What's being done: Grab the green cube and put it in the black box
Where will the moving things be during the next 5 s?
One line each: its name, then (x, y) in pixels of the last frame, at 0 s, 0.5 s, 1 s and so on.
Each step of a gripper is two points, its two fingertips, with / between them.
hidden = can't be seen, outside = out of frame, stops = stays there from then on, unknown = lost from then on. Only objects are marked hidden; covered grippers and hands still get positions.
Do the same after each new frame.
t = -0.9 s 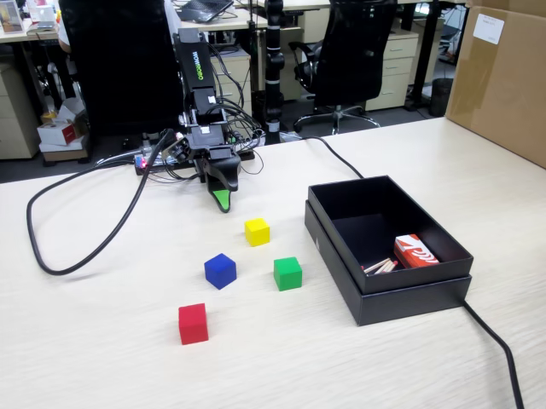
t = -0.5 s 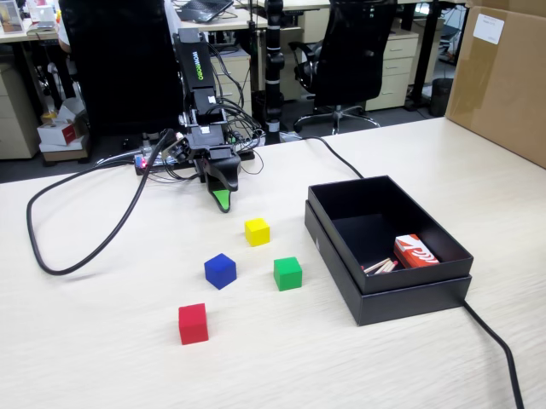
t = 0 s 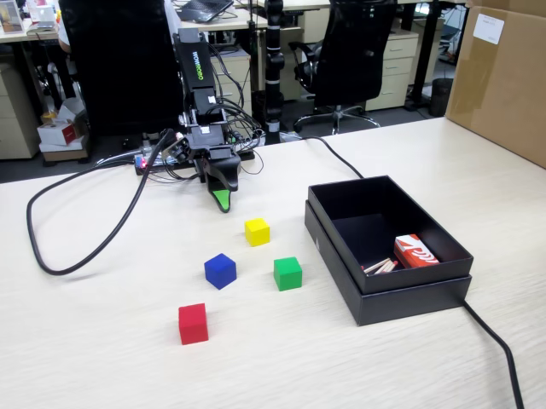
black robot gripper: (226, 211)/(234, 190) (226, 211)/(234, 190) (226, 211)/(234, 190) (226, 211)/(234, 190) (226, 210)/(234, 189) (227, 203)/(235, 184) (237, 204)/(247, 189) (259, 215)/(273, 211) (276, 234)/(290, 240) (281, 257)/(291, 271) (283, 267)/(290, 281)

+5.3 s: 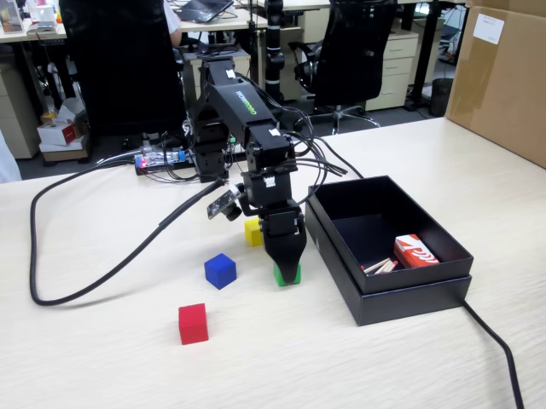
green cube: (287, 269) (300, 222) (334, 174) (350, 206) (349, 217) (348, 228) stops
black robot gripper: (284, 269)/(289, 282) (296, 228)/(305, 235) (326, 187)/(342, 183) (341, 206)/(357, 198) (329, 184)/(349, 168) (316, 161)/(340, 137) (273, 171)/(290, 151) (238, 189)/(245, 174) (225, 206)/(224, 196) (223, 213)/(218, 194) (220, 214)/(217, 191)

